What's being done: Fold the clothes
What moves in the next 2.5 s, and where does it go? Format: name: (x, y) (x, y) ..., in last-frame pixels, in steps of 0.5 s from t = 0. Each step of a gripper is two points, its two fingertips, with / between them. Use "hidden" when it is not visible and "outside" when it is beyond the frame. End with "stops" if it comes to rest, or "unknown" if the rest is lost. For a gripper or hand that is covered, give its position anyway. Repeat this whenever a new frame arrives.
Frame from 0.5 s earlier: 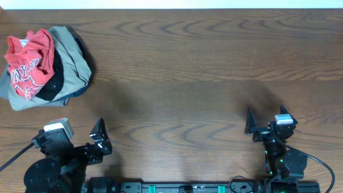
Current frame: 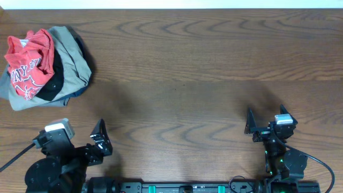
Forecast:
robot's left gripper: (69, 128)/(101, 122) (76, 130)/(106, 124) (85, 112)/(112, 108) stops

